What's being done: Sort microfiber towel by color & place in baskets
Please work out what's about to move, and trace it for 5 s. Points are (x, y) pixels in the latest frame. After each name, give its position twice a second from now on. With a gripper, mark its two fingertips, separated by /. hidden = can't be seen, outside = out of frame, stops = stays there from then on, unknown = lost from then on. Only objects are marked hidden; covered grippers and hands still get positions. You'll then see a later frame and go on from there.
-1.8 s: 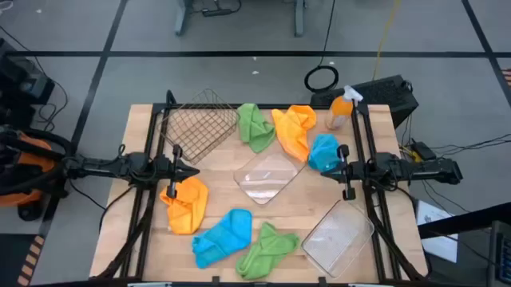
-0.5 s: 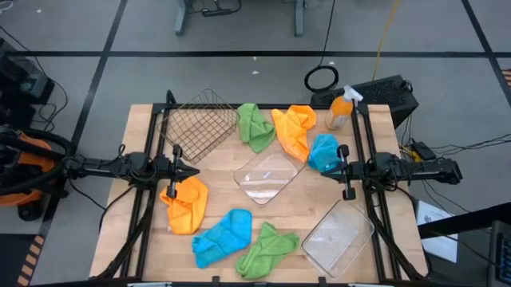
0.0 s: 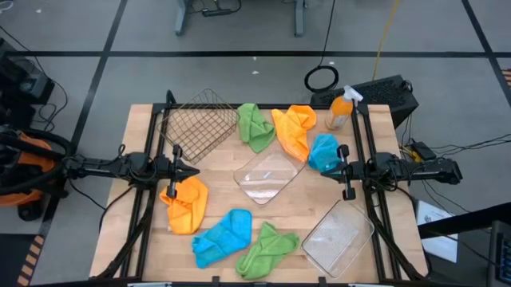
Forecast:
robot's left gripper: (200, 171)/(199, 173) (200, 171)/(199, 173) (200, 171)/(199, 173) (200, 171)/(199, 173) (200, 171)/(199, 173) (200, 171)/(199, 173) (200, 171)/(199, 173) (200, 171)/(199, 172) (200, 169)/(200, 171) (197, 165)/(197, 166) (190, 151)/(190, 153)
robot's right gripper: (321, 174)/(321, 174) (321, 174)/(321, 174) (321, 174)/(321, 174) (321, 174)/(321, 174) (321, 174)/(321, 174) (321, 168)/(321, 168) (330, 155)/(330, 155) (340, 123)/(340, 123) (321, 131)/(321, 131) (313, 142)/(313, 142) (311, 152)/(311, 152)

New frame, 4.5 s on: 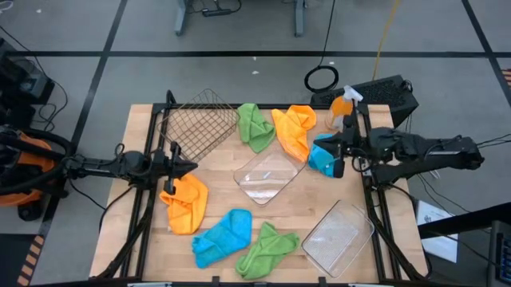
blue microfiber towel: (325, 155) (325, 155) (325, 155) (325, 155) (325, 155) (325, 155) (324, 155) (325, 158) (325, 160) (319, 163) (301, 166)
robot's left gripper: (197, 165)/(197, 166) (190, 151)/(190, 153) (201, 149)/(201, 151) (227, 161)/(227, 162) (234, 164)/(234, 173) (235, 163)/(236, 176) (237, 166)/(238, 178) (240, 166)/(241, 179) (240, 166)/(241, 179) (240, 167)/(241, 179) (253, 169)/(254, 181)
robot's right gripper: (313, 142)/(313, 142) (311, 152)/(311, 152) (317, 157)/(317, 157) (322, 160)/(322, 160) (320, 173)/(320, 173) (315, 173)/(319, 167) (313, 169)/(322, 154) (318, 171)/(325, 158) (319, 169)/(319, 169) (318, 170)/(318, 170) (314, 179)/(314, 179)

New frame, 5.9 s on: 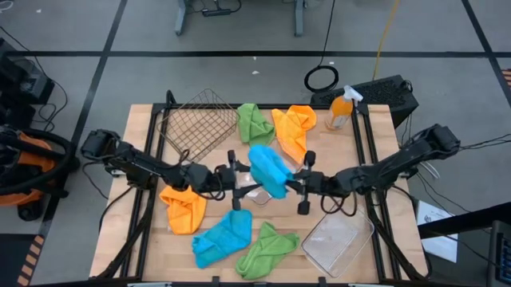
blue microfiber towel: (270, 171) (269, 168) (266, 171) (262, 176) (266, 178) (269, 182) (263, 178) (253, 173) (236, 143) (219, 117) (211, 111)
robot's left gripper: (261, 169)/(263, 183) (240, 164)/(245, 178) (249, 168)/(253, 182) (252, 177)/(254, 199) (260, 170)/(263, 193) (272, 182)/(272, 202) (272, 196)/(271, 197) (258, 180)/(258, 183) (240, 146)/(241, 149) (221, 113)/(222, 116) (214, 113)/(215, 115)
robot's right gripper: (277, 178)/(277, 178) (278, 175)/(279, 175) (271, 177)/(271, 177) (267, 187)/(267, 186) (266, 187)/(266, 186) (265, 186)/(265, 185) (265, 190)/(265, 183) (269, 188)/(271, 174) (274, 172)/(279, 159) stops

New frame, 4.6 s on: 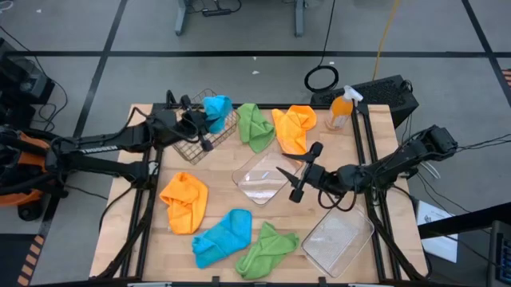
blue microfiber towel: (216, 112) (210, 111) (211, 117) (212, 122) (213, 125) (213, 128) stops
robot's left gripper: (219, 113)/(221, 116) (212, 113)/(213, 115) (216, 120)/(217, 122) (214, 124)/(214, 126) (215, 129)/(215, 131) (212, 126)/(215, 133) (200, 121)/(205, 130) (210, 139)/(213, 149) (214, 189)/(211, 201) (217, 220)/(214, 232) (214, 226)/(213, 238)

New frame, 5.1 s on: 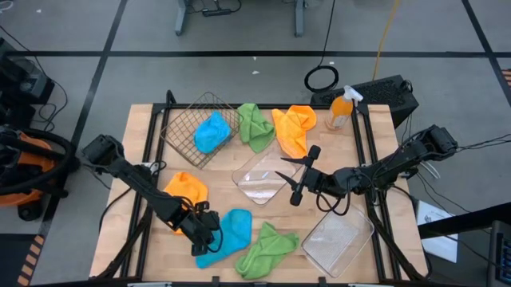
blue microfiber towel: (224, 238) (225, 235) (234, 232) (228, 228) (227, 218) (225, 200) (225, 193) stops
robot's left gripper: (215, 227)/(214, 239) (219, 223)/(219, 235) (224, 224)/(224, 234) (221, 229)/(221, 230) (222, 215)/(222, 215) (223, 197)/(223, 198) (227, 196)/(227, 197) (230, 195)/(230, 196) (226, 191)/(227, 201) (217, 191)/(220, 210) (215, 188)/(220, 206)
robot's right gripper: (276, 171)/(281, 158) (276, 171)/(280, 159) (276, 171)/(280, 159) (275, 172)/(280, 160) (263, 208)/(262, 193) (227, 215)/(230, 195) (224, 201)/(231, 182) (224, 202)/(228, 189) (227, 195)/(228, 194) (232, 194)/(232, 193) (232, 194)/(232, 193)

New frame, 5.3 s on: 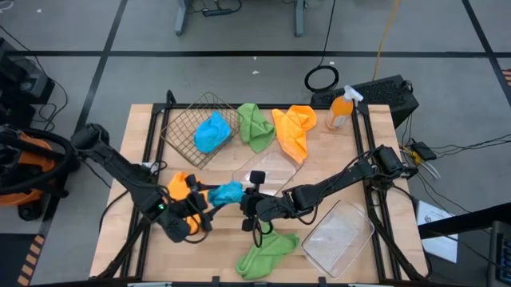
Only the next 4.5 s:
blue microfiber towel: (226, 193) (228, 194) (230, 194) (226, 180) (212, 152) (199, 131) (198, 135) (198, 138) (202, 142) (204, 144)
robot's left gripper: (220, 185)/(226, 203) (230, 191)/(232, 201) (231, 196)/(231, 198) (229, 185)/(230, 187) (210, 157)/(211, 159) (195, 134)/(196, 134) (198, 142)/(198, 143) (197, 142)/(198, 144) (194, 137)/(199, 145) (194, 131)/(199, 141)
robot's right gripper: (231, 194)/(232, 193) (231, 198)/(231, 197) (232, 201)/(232, 196) (242, 196)/(244, 183) (263, 193)/(267, 177) (261, 199)/(265, 184) stops

